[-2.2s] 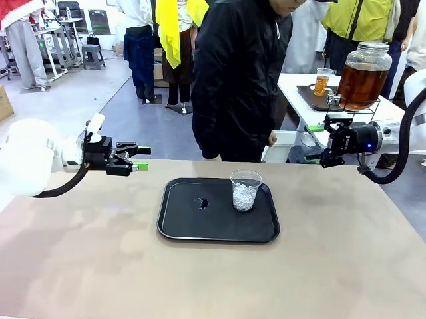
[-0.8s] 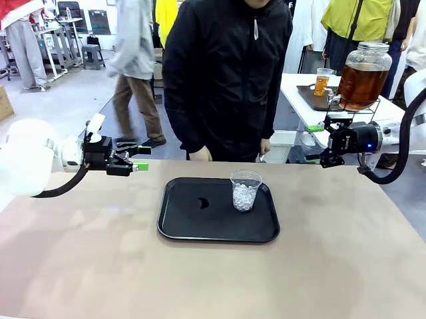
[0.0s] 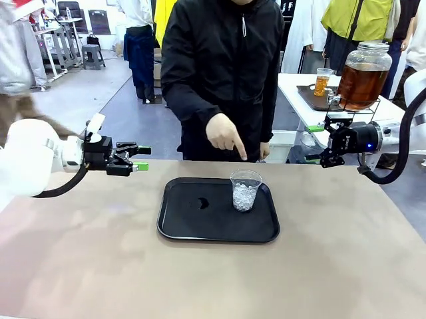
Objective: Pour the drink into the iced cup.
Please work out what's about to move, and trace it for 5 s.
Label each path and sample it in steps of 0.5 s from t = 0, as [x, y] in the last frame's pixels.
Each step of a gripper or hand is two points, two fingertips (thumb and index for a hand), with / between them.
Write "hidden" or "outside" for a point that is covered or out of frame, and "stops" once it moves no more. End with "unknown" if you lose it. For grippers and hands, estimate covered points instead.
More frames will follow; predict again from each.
hand on the left: [233, 145]/[245, 159] [237, 148]/[247, 164] [240, 151]/[248, 169] [242, 154]/[249, 173] [240, 154]/[247, 173] [237, 154]/[244, 172] stops
hand on the right: [262, 158]/[264, 159] [266, 158]/[269, 159] [270, 159]/[273, 160] [272, 160]/[276, 160] [270, 160]/[274, 161] [268, 160]/[272, 161] stops
robot's right gripper: [306, 158]/[308, 130] [306, 158]/[308, 130] [306, 158]/[308, 130] [306, 158]/[308, 130] [304, 156]/[308, 134] [298, 157]/[303, 145] [299, 157]/[303, 146] [292, 147]/[298, 152] [283, 165]/[288, 180] [284, 165]/[289, 180] [277, 168]/[281, 184]

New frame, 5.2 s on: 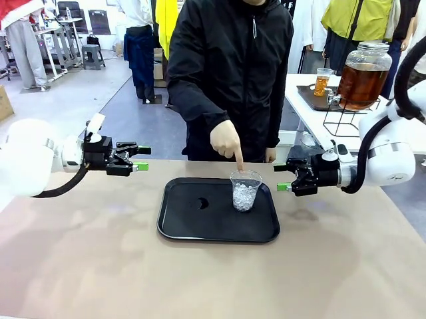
clear plastic cup with ice: [245, 191] [245, 191] [245, 191] [245, 191] [244, 190] [242, 190] [240, 189] [238, 188] [237, 186] [243, 151] [245, 136]
hand on the left: [234, 154]/[241, 171] [234, 154]/[240, 172] [234, 154]/[241, 173] [232, 144]/[237, 154] [213, 143]/[213, 148] [188, 152]/[185, 156] [182, 151]/[179, 154] [177, 146]/[173, 150] [172, 147]/[169, 151] [176, 153]/[172, 156] [197, 134]/[189, 141]
hand on the right: [267, 161]/[270, 162] [267, 161]/[270, 162] [267, 161]/[270, 162] [267, 160]/[270, 162] [267, 160]/[271, 162] [268, 161]/[272, 162] [265, 162]/[269, 163] [261, 163]/[265, 165] stops
robot's right gripper: [274, 170]/[277, 186] [265, 177]/[270, 193] [257, 180]/[263, 196] [253, 185]/[260, 202] [247, 184]/[255, 201] [241, 184]/[248, 200] [234, 182]/[240, 197] [231, 185]/[235, 195] [231, 185]/[234, 193] [238, 148]/[241, 155] [239, 119]/[241, 125]

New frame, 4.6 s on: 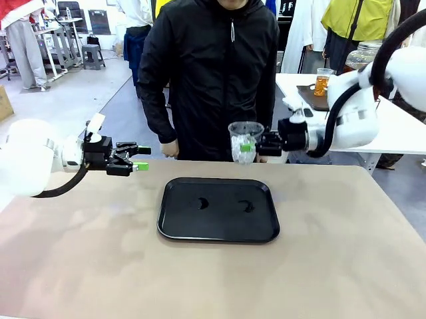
clear plastic cup with ice: [245, 142] [245, 135] [245, 127] [245, 124] [245, 124] stops
hand on the left: [177, 154]/[173, 158] [202, 128]/[194, 136] [227, 103]/[214, 115] [242, 97]/[229, 110] [251, 104]/[241, 116] [256, 109]/[248, 120] [256, 109]/[249, 119] [259, 108]/[252, 118] [261, 106]/[253, 116] [257, 108]/[251, 117] [248, 108]/[256, 111]
hand on the right: [258, 161]/[262, 163] [260, 161]/[264, 162] [263, 160]/[267, 162] [267, 159]/[270, 160] [272, 158]/[275, 159] [275, 158]/[279, 158] [274, 160]/[277, 160] stops
robot's right gripper: [239, 139]/[241, 146] [239, 120]/[241, 126] [239, 122]/[242, 128] [239, 122]/[242, 128] [239, 122]/[242, 128] [239, 122]/[242, 128] [239, 122]/[242, 128] [243, 121]/[247, 128] [263, 122]/[269, 131] [287, 129]/[293, 141] [305, 144]/[313, 159]

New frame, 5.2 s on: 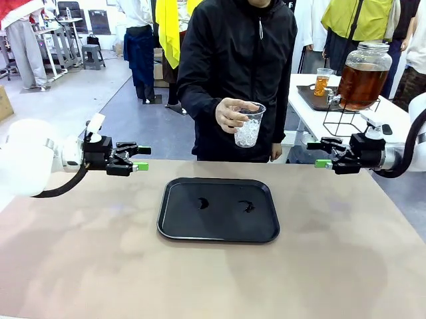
clear plastic cup with ice: [248, 124] [246, 126] [270, 118] [298, 109] [312, 110] [322, 114] stops
hand on the left: [245, 108]/[258, 108] [242, 108]/[255, 111] [278, 101]/[283, 110] [310, 89]/[314, 99] [324, 87]/[328, 92] [334, 89]/[337, 87] [340, 91]/[344, 88] [341, 92]/[345, 88] [341, 92]/[345, 89] [340, 91]/[344, 88] [336, 88]/[341, 88]
hand on the right: [272, 159]/[275, 159] [268, 157]/[272, 157] [280, 131]/[283, 134] [296, 113]/[300, 116] [307, 112]/[312, 112] [316, 116]/[323, 110] stops

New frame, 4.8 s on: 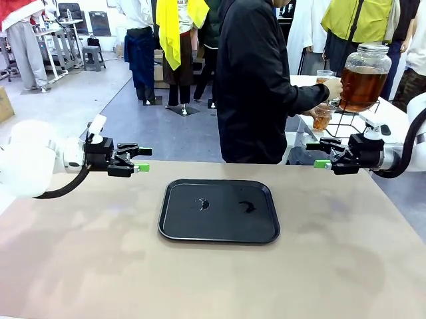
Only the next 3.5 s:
clear plastic cup with ice: [323, 116] [319, 117] [311, 101] [314, 95] [323, 96] [329, 97] stops
hand on the left: [338, 90]/[342, 87] [332, 84]/[338, 90] [314, 110]/[317, 119] [301, 125]/[301, 134] [291, 131]/[290, 140] [284, 136]/[281, 146] [280, 142]/[278, 151] [278, 145]/[276, 154]
hand on the right: [317, 118]/[325, 111] [312, 116]/[324, 112] [307, 100]/[317, 95] [312, 94]/[321, 89] [322, 95]/[331, 90] [328, 95]/[337, 91] outside outside

